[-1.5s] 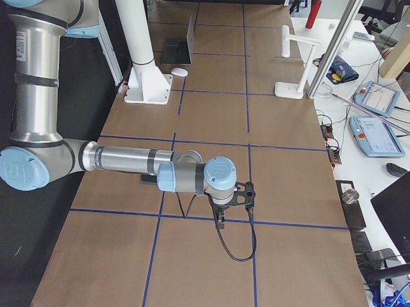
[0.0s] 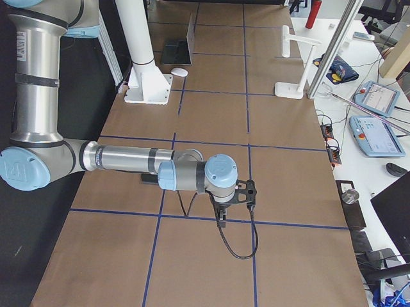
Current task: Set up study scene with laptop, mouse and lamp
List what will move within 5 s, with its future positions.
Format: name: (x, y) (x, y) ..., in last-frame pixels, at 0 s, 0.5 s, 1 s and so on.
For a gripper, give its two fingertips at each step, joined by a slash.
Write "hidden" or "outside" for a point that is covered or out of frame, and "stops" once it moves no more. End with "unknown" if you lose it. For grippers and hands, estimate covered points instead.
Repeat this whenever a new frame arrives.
robot's left gripper: outside outside outside (202, 3)/(212, 6) (195, 12)/(206, 15) (189, 17)/(200, 21) (187, 19)/(199, 22) (184, 22)/(195, 25) (181, 24)/(192, 27) (185, 26)/(190, 27) (191, 25)/(192, 25)

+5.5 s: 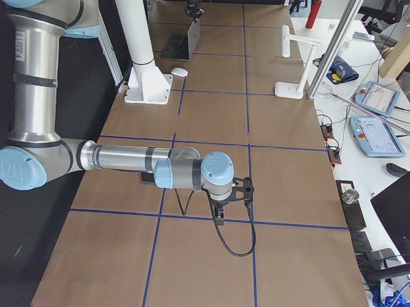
grey laptop: (183, 43) (202, 50) (220, 58) (231, 69) (235, 78) (234, 81) (232, 85) stops
robot's left gripper: (201, 18)/(202, 19) (219, 22)/(219, 22) (235, 34)/(235, 33) (246, 44)/(247, 44) (248, 51)/(249, 51) (245, 56)/(246, 56) (246, 58)/(247, 58) (246, 60)/(247, 60) (242, 59)/(252, 58) (235, 45)/(251, 45) (226, 35)/(239, 38)
robot's right gripper: (220, 195)/(220, 218) (220, 195)/(220, 219) (221, 194)/(221, 217) (222, 193)/(222, 217) (222, 193)/(222, 217) (222, 193)/(222, 217) (222, 193)/(222, 216) (222, 193)/(222, 216) (222, 192)/(223, 215) (224, 190)/(224, 214) (225, 184)/(226, 208)

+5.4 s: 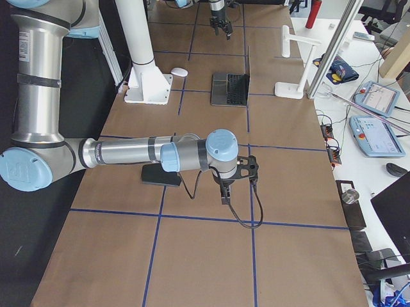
robot's left gripper: (216, 35)/(226, 40) (211, 38)/(219, 45) (208, 35)/(214, 42) (207, 34)/(211, 42) (205, 36)/(208, 43) stops
robot's right gripper: (225, 174)/(226, 196) (224, 154)/(224, 174) (220, 142)/(220, 161) (206, 149)/(204, 167) (192, 152)/(188, 170) (180, 161)/(176, 178) (172, 169)/(168, 187) (165, 172)/(162, 190) (161, 174)/(159, 191) (161, 177)/(159, 189) (161, 181)/(161, 181)

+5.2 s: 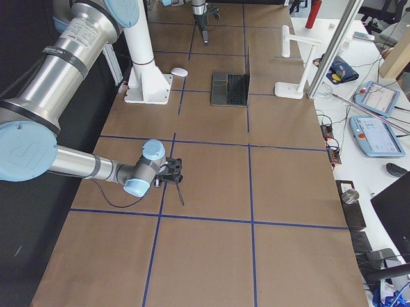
black mouse pad: (162, 171) (176, 153) (189, 135) (215, 110) (221, 111) (226, 113) (228, 115) stops
robot's left gripper: (203, 38)/(206, 45) (203, 38)/(206, 45) (203, 38)/(206, 45) (203, 38)/(206, 46) (203, 38)/(206, 46) (203, 38)/(206, 46) (204, 39)/(205, 47) (196, 45)/(194, 53) (183, 53)/(180, 61) (181, 64)/(178, 72) (181, 66)/(178, 74)
robot's right gripper: (162, 177)/(162, 178) (178, 160)/(178, 160) (195, 135)/(195, 135) (214, 117)/(214, 117) (224, 118)/(224, 118) (227, 116)/(227, 120) (231, 110)/(231, 124) (235, 107)/(233, 121) (236, 104)/(237, 117) (240, 107)/(243, 120) (241, 107)/(243, 120)

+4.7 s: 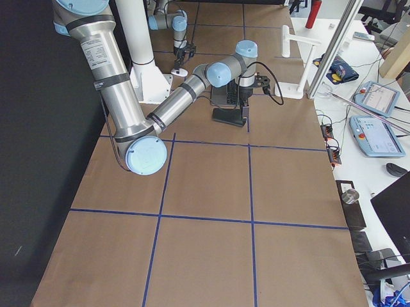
white computer mouse: (179, 72) (179, 72) (179, 72) (180, 72) (182, 71) (187, 69) (200, 73) hidden hidden hidden hidden
robot's left gripper: (181, 65)/(178, 73) (182, 66)/(178, 74) (182, 67)/(178, 75) (182, 68)/(178, 76) (182, 70)/(179, 75) (194, 66)/(192, 71) (206, 70)/(204, 75) (214, 83)/(214, 88) (223, 96)/(224, 102) (227, 104)/(228, 110) (227, 107)/(228, 113)
robot's right gripper: (241, 107)/(243, 120) (241, 107)/(243, 120) (241, 108)/(243, 121) (241, 107)/(243, 120) (241, 107)/(244, 120) (241, 107)/(243, 120) (241, 114)/(245, 128) (242, 133)/(248, 148) (244, 143)/(249, 159) stops

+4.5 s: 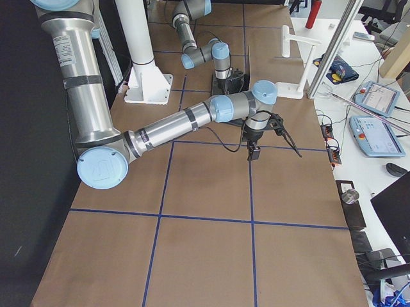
robot's left gripper: (227, 104)/(228, 110) (227, 107)/(228, 113) (227, 107)/(228, 114) (227, 104)/(229, 112) (221, 90)/(223, 97) (215, 64)/(215, 70) (222, 39)/(220, 45) (232, 18)/(229, 24) (239, 1)/(236, 7) outside outside
robot's right gripper: (244, 142)/(249, 159) (244, 142)/(250, 159) (244, 142)/(250, 159) (245, 141)/(250, 158) (247, 142)/(252, 160) (248, 149)/(253, 167) (244, 171)/(248, 191) (223, 196)/(225, 218) (217, 203)/(218, 226) stops

